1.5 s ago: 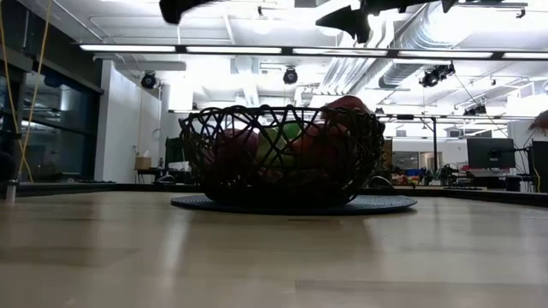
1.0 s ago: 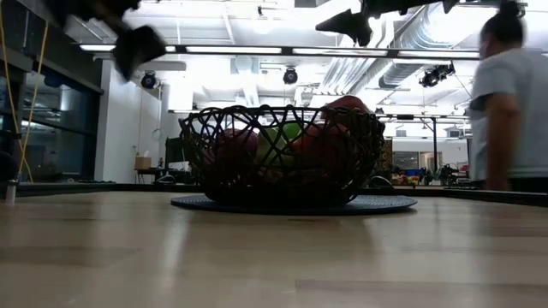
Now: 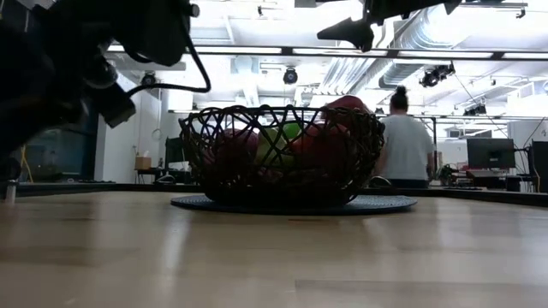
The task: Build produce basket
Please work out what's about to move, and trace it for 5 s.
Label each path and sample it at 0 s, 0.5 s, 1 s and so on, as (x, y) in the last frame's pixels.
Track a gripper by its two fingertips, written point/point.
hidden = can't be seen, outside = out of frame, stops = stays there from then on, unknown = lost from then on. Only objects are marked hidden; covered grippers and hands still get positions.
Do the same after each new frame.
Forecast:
long red chili pepper: hidden hidden hidden (41, 204) (41, 204) (41, 204) (40, 204) (37, 203) (40, 134) hidden hidden
robot's left gripper: outside outside outside (62, 165)/(62, 165) (77, 132)/(78, 127) (65, 170)/(95, 165) (59, 202)/(99, 196) (61, 210)/(88, 207) (85, 175)/(96, 171) (182, 15)/outside outside
robot's right gripper: (315, 2)/(318, 34) (315, 3)/(318, 36) (315, 6)/(319, 37) (315, 6)/(319, 37) (316, 11)/(320, 42) (316, 13)/(321, 43) (316, 15)/(322, 44) (316, 16)/(322, 45) (316, 16)/(322, 44) (314, 9)/(320, 39) outside/(314, 14)

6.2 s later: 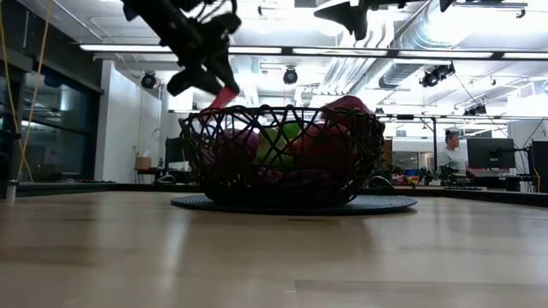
long red chili pepper: (214, 108) (216, 130) (217, 151) stops
robot's left gripper: (231, 98)/(238, 91) (222, 110)/(235, 99) outside outside outside outside outside outside stops
robot's right gripper: outside/(314, 12) outside/(314, 15) outside outside outside/(318, 3) outside/(393, 44) outside outside outside outside outside

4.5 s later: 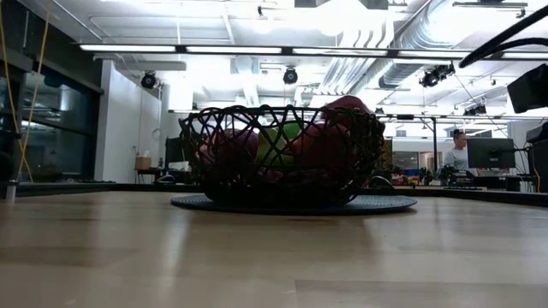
bunch of red grapes: hidden hidden hidden hidden hidden hidden hidden (519, 103) (435, 44) (361, 12) (334, 41)
robot's right gripper: outside outside outside (544, 140)/(544, 140) outside outside outside outside outside outside outside

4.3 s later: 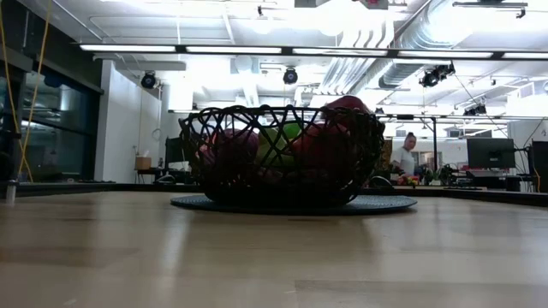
bunch of red grapes: (372, 1) (344, 30) (317, 58) (294, 90) (288, 121) (285, 125) stops
robot's left gripper: outside outside outside outside outside outside outside outside outside outside (126, 10)/(126, 10)
robot's right gripper: outside outside outside (290, 66)/(291, 66) (291, 103)/(292, 104) (296, 59)/(302, 71) outside/(331, 16) outside/(334, 7) outside/(334, 9) outside/(335, 15) outside/(335, 17)

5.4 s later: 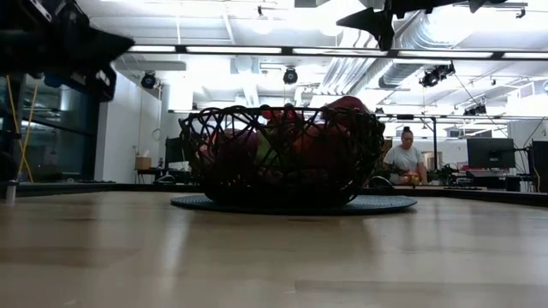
robot's left gripper: (134, 40)/(134, 40) (137, 63)/(137, 63) stops
robot's right gripper: outside/(335, 20) (339, 3)/(338, 29) (405, 23)/(404, 24) (440, 8)/(440, 8) (434, 64)/(434, 64) (430, 78)/(430, 78) stops

